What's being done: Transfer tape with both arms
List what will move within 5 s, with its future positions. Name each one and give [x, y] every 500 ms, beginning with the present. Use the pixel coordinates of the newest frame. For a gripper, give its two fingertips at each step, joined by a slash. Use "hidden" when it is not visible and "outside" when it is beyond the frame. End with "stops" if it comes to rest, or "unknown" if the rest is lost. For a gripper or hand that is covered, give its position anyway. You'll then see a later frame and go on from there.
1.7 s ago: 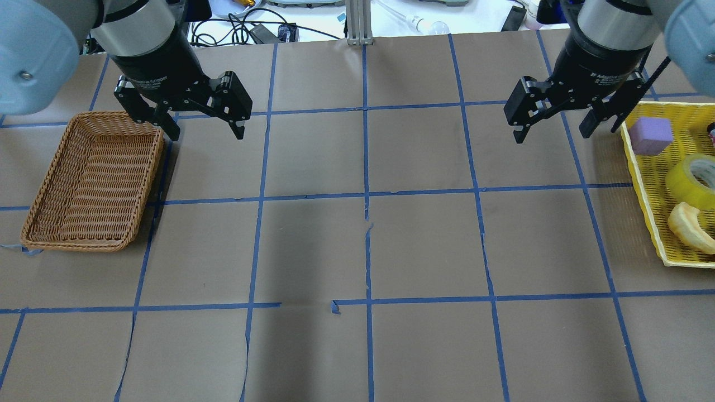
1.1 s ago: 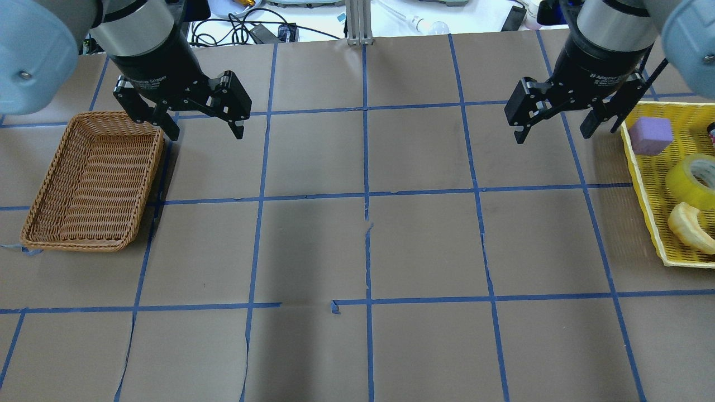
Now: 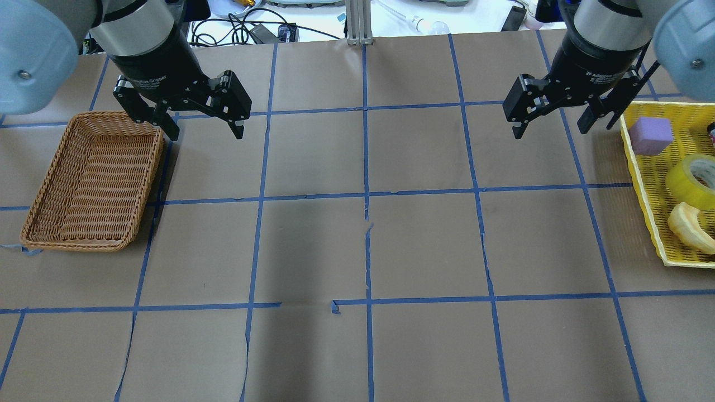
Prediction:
robot's right gripper: [518, 134]/[578, 129] [519, 134]/[579, 130] [520, 134]/[580, 130] [520, 135]/[580, 131] [520, 136]/[581, 131] [520, 136]/[581, 131] [516, 136]/[576, 132] [515, 136]/[575, 132] [553, 127]/[611, 121] [669, 142]/[714, 133] [696, 170]/outside

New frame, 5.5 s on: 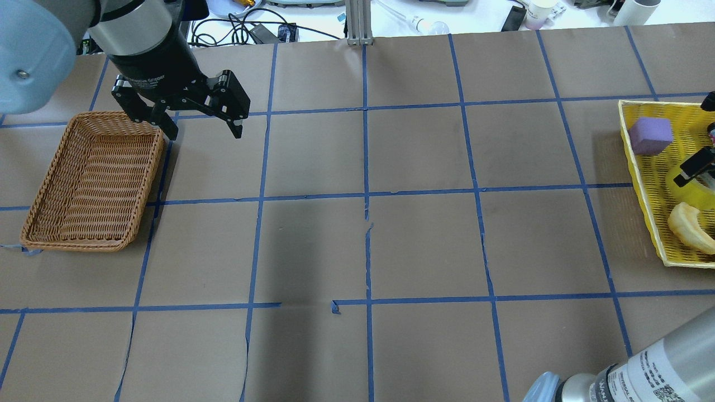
yellow tape roll: [696, 181] [695, 183] [705, 177] [690, 158] [611, 137] [486, 140] [403, 156] [370, 172] [365, 177] stops
robot's left gripper: [179, 136]/[237, 133] [178, 135]/[237, 133] [178, 135]/[237, 133] [178, 135]/[237, 133] [178, 136]/[237, 133] [179, 135]/[237, 133] [178, 135]/[237, 133] [178, 135]/[237, 133] [178, 135]/[237, 133] [215, 142]/[267, 131] [292, 179]/[330, 156]
robot's right gripper: [681, 181]/[714, 174] [674, 193]/[698, 188] [692, 189]/[700, 187] [695, 163]/[704, 160] [585, 139]/[595, 137] [447, 142]/[457, 141] [371, 154]/[380, 154] [345, 170]/[354, 170] [329, 167]/[359, 169] [371, 137]/[415, 139] [466, 123]/[517, 122]

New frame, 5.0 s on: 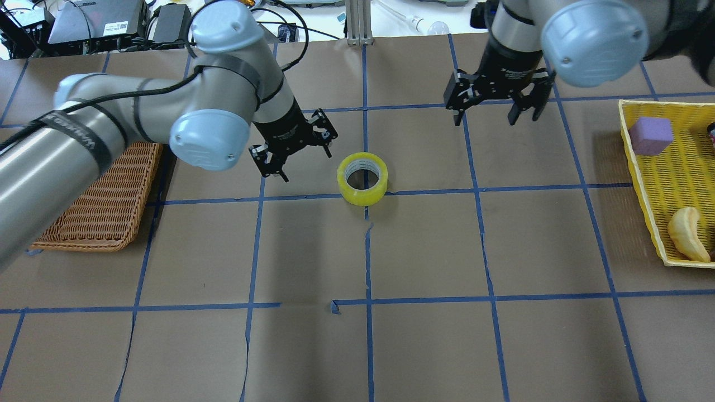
yellow tape roll: [363, 179] [363, 179] [363, 179] [355, 166] [284, 138] [159, 147] [104, 159] [99, 173] [104, 183] stops
robot's left gripper: [287, 176]/[326, 154] [326, 193]/[358, 168] [335, 196]/[360, 177] [343, 180]/[351, 175] [260, 145]/[269, 143] [130, 143]/[140, 144] [76, 150]/[84, 153] [78, 172]/[86, 175] [62, 165]/[93, 174] [79, 130]/[120, 140] [148, 128]/[205, 130]
robot's right gripper: [459, 122]/[509, 122] [504, 134]/[560, 130] [503, 136]/[560, 136] [491, 136]/[549, 134] [490, 117]/[548, 114] [489, 135]/[548, 132] [490, 138]/[548, 135] [488, 137]/[545, 132] [491, 140]/[548, 135] stops

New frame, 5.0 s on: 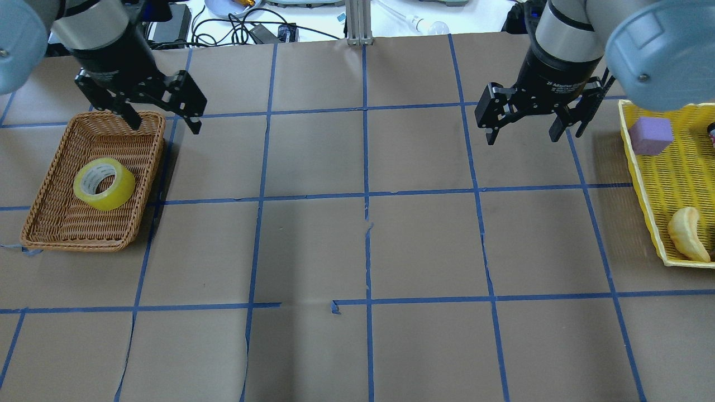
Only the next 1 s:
robot's left gripper: [142, 127]/[197, 129] [187, 141]/[247, 140] [200, 143]/[260, 141]

